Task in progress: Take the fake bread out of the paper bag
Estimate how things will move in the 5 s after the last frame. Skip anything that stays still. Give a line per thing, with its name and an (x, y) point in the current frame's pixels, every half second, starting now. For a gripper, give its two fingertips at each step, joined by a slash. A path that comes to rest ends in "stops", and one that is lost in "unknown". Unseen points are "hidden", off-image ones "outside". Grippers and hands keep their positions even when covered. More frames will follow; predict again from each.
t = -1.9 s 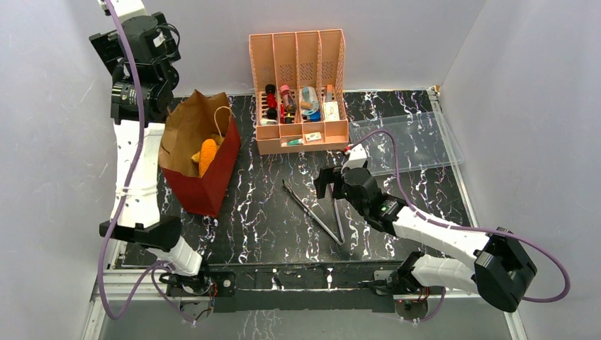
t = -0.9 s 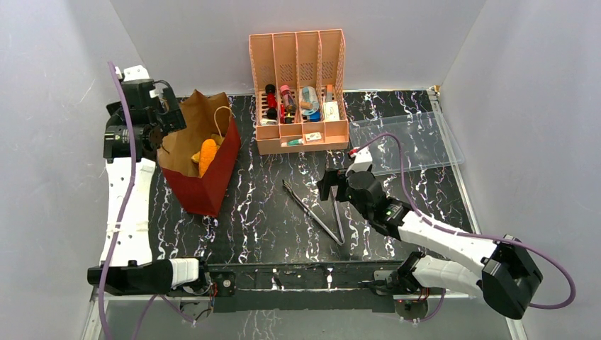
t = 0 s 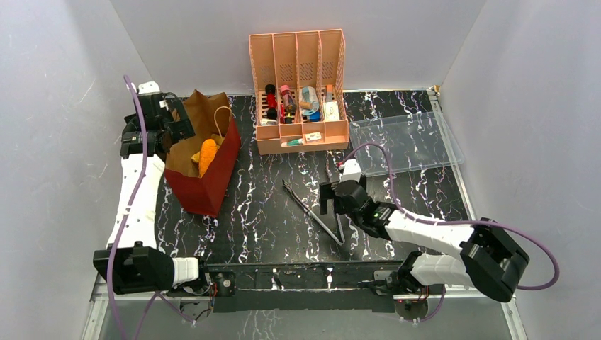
red paper bag: (200, 154) (200, 154) (201, 154) (203, 153) (207, 151) (208, 149) (210, 152) (215, 158) (217, 161) (218, 163) (219, 168)
metal tongs: (322, 212) (322, 212) (321, 213) (319, 213) (317, 213) (313, 209) (313, 209) (316, 208) (319, 206) (312, 205) (290, 210)
fake baguette: (207, 160) (207, 160) (207, 160) (208, 160) (210, 159) (211, 159) (213, 166) (215, 172) (214, 174) stops
fake bread slice: (199, 157) (199, 157) (199, 157) (199, 156) (200, 154) (199, 152) (198, 158) (199, 164) (200, 165) stops
fake bread slice: (216, 144) (216, 144) (216, 144) (218, 147) (223, 153) (216, 152) (192, 145) (199, 149) (203, 151) (204, 154) (206, 160)
small brown fake bread: hidden hidden hidden hidden (222, 139) (218, 136) (203, 132) (209, 136) (213, 141) (214, 144) (217, 149)
robot's left gripper: (153, 141)/(183, 130) (165, 142)/(189, 133) (177, 138)/(177, 138) (176, 137)/(176, 137) (174, 132)/(174, 132) (173, 126)/(173, 126) (174, 125)/(174, 125) (185, 132)/(185, 132) (190, 136)/(190, 136) (194, 140)/(194, 140) (197, 145)/(197, 145)
robot's right gripper: (320, 203)/(345, 197) (317, 216)/(341, 207) (315, 218)/(339, 208) (313, 224)/(336, 213) (312, 226)/(335, 215) (311, 219)/(324, 214) (311, 220)/(323, 215) (314, 220)/(324, 216) (319, 218)/(328, 215) (313, 215)/(322, 211) (290, 223)/(299, 218)

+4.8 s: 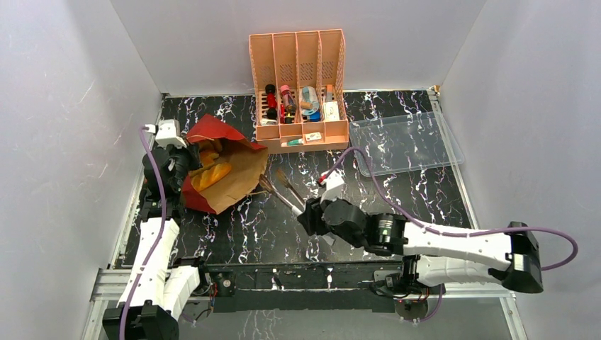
red paper bag: (219, 165) (220, 173) stops
metal tongs: (300, 208) (268, 214) (255, 217) (248, 215) (240, 213) (240, 214) (237, 211) (234, 209) stops
fake bread slice: (206, 157) (208, 165) (208, 168) (209, 169) (209, 170) (209, 170) (209, 169) hidden hidden hidden hidden
small brown fake bread: (215, 147) (222, 153) (223, 156) (223, 157) (224, 158) (224, 158) (223, 157) hidden hidden hidden hidden
robot's left gripper: (197, 144)/(197, 144) (197, 151)/(197, 151) (198, 154)/(198, 154) (199, 156)/(199, 156) stops
robot's right gripper: (300, 221)/(309, 216) (269, 225)/(278, 220) (255, 228)/(265, 225) (250, 228)/(260, 228) (240, 224)/(248, 228) (241, 223)/(248, 228) (237, 221)/(244, 226) (234, 218)/(240, 223) stops

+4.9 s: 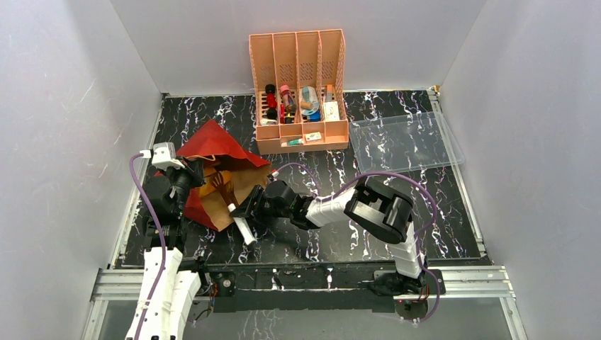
metal tongs: (233, 209) (231, 208) (232, 208) (238, 208) (248, 207) (267, 203) (286, 199) (307, 182) (330, 152) (353, 123) (388, 134)
fake baguette: (212, 183) (212, 184) (213, 184) (215, 183) (222, 181) (239, 173) (255, 166) (280, 146) (312, 116) (343, 86) (383, 106)
robot's left gripper: (201, 157)/(201, 157) (202, 158)/(202, 158) (202, 158)/(202, 158) (202, 158)/(202, 158) (202, 156)/(202, 156) (211, 156)/(211, 156) (214, 156)/(214, 156) (207, 153)/(207, 153) stops
robot's right gripper: (233, 219)/(239, 223) (234, 219)/(239, 223) (234, 221)/(237, 223) (236, 221)/(238, 223) (245, 220)/(248, 222) (262, 220)/(264, 221) (278, 210)/(281, 212) (311, 201)/(313, 203) (336, 178)/(338, 180) (342, 134)/(345, 137) (405, 117)/(405, 121)

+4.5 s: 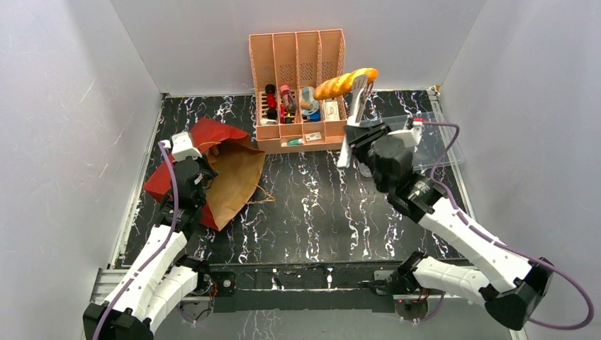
metal tongs: (354, 121) (391, 135) (419, 147) (424, 156) (426, 159) (425, 162) (422, 163) (421, 164) (418, 165) (416, 165) (416, 158)
fake baguette: (346, 84) (386, 108) (417, 128) (423, 135) (422, 138) (422, 141) stops
robot's right gripper: (345, 132)/(348, 135) (406, 118)/(407, 122) (411, 151)/(410, 155) (418, 160)/(417, 164) (421, 161)/(420, 166) (418, 164)/(416, 172) (416, 165)/(414, 174) (414, 168)/(412, 177) (411, 169)/(409, 178) (411, 167)/(408, 176) (411, 161)/(409, 169)

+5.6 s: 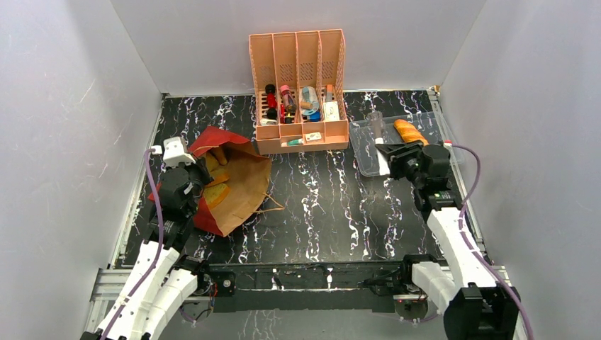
metal tongs: (379, 143) (340, 158) (304, 192) (274, 220) (256, 224) (242, 224) (240, 222) (239, 218) (239, 216) (239, 214) (239, 210)
robot's right gripper: (375, 149)/(376, 156) (336, 167)/(340, 171) (300, 207)/(305, 208) (274, 234)/(279, 234) (250, 233)/(256, 235) (245, 233)/(250, 237) (241, 231)/(247, 236) (240, 226)/(245, 231) (240, 224)/(244, 229) (239, 224)/(243, 229) (240, 217)/(244, 223)

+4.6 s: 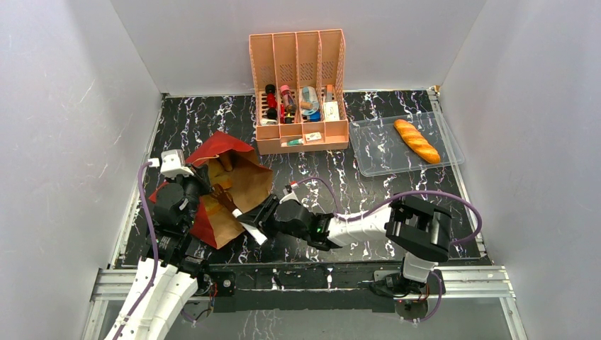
metal tongs: (239, 214) (239, 209) (240, 209) (245, 209) (260, 217) (291, 207) (331, 191) (364, 177) (344, 161) (366, 116) (406, 123)
fake bread slice: (215, 202) (214, 202) (214, 200) (215, 197) (227, 186) (254, 162) (307, 141) (358, 124) (343, 106) (372, 74) (414, 97)
fake bread slice: (217, 181) (217, 181) (218, 179) (220, 178) (217, 181) (212, 195) (212, 197) (213, 197) (214, 196) stops
robot's right gripper: (239, 223)/(244, 228) (240, 217)/(244, 223) (240, 218)/(241, 219) (246, 218)/(247, 220) (262, 227)/(263, 229) (291, 219)/(292, 221) (326, 204)/(327, 206) (359, 189)/(360, 191) (339, 174)/(341, 176) (348, 122)/(350, 124) (404, 133)/(404, 136)

